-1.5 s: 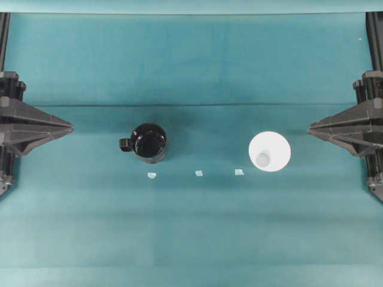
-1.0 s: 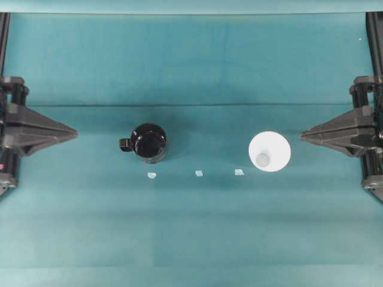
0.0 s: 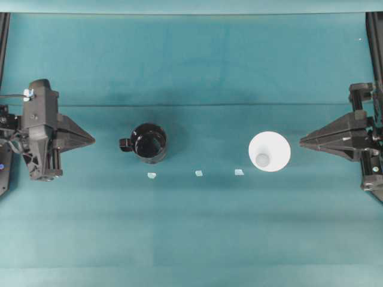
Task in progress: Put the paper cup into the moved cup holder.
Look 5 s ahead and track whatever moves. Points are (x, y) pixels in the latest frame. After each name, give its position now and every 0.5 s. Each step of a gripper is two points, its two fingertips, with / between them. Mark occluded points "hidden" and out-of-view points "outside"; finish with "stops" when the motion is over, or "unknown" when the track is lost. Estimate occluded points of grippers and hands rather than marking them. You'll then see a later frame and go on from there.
black cup holder with handle: (147, 143) (147, 143) (147, 143) (147, 143) (147, 143) (148, 143) (153, 141) (172, 142) (196, 160) (198, 164) (198, 165)
robot's left gripper: (95, 138)/(95, 140) (95, 127)/(97, 154) (110, 124)/(113, 160) (122, 128)/(125, 162) (129, 127)/(133, 161) (131, 129)/(135, 157) (134, 138)/(135, 146) (153, 138)/(154, 147) (181, 157)/(181, 166) (180, 161)/(180, 170) (181, 163)/(181, 171)

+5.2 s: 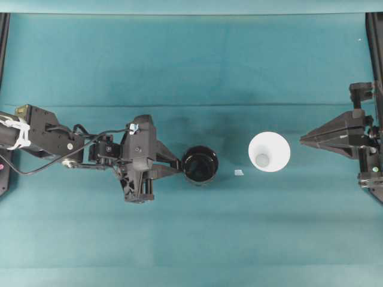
white paper cup: (269, 151) (269, 151) (269, 151) (269, 151) (269, 151) (269, 151) (269, 151) (270, 151) (271, 151) (255, 128) (223, 132)
robot's left gripper: (180, 163)/(180, 171) (177, 151)/(177, 185) (174, 151)/(174, 185) (150, 143)/(149, 179) (135, 140)/(134, 177) (131, 141)/(130, 177) stops
robot's right gripper: (306, 140)/(306, 138) (306, 140)/(306, 138) (306, 140)/(306, 139) (304, 144)/(304, 143) (288, 130)/(290, 125) (279, 149)/(293, 115) (269, 153)/(284, 123) (264, 148)/(273, 129) (270, 139)/(271, 138) (262, 112)/(263, 111) (221, 117)/(222, 116)

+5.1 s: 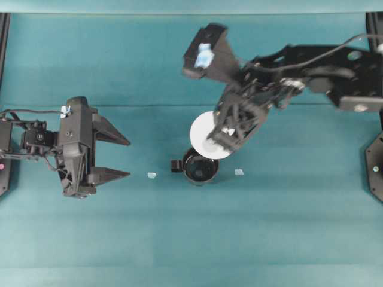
white paper cup: (214, 135) (198, 157) (202, 162) (201, 162) (202, 160) stops
robot's right gripper: (214, 122)/(215, 121) (200, 142)/(200, 141) (205, 149)/(205, 148) (204, 149)/(204, 149) (200, 154)/(203, 148) (194, 166)/(208, 137) (193, 166)/(207, 136) (198, 161)/(212, 130) (223, 154)/(234, 119) (248, 162)/(252, 123) (250, 164)/(252, 123)

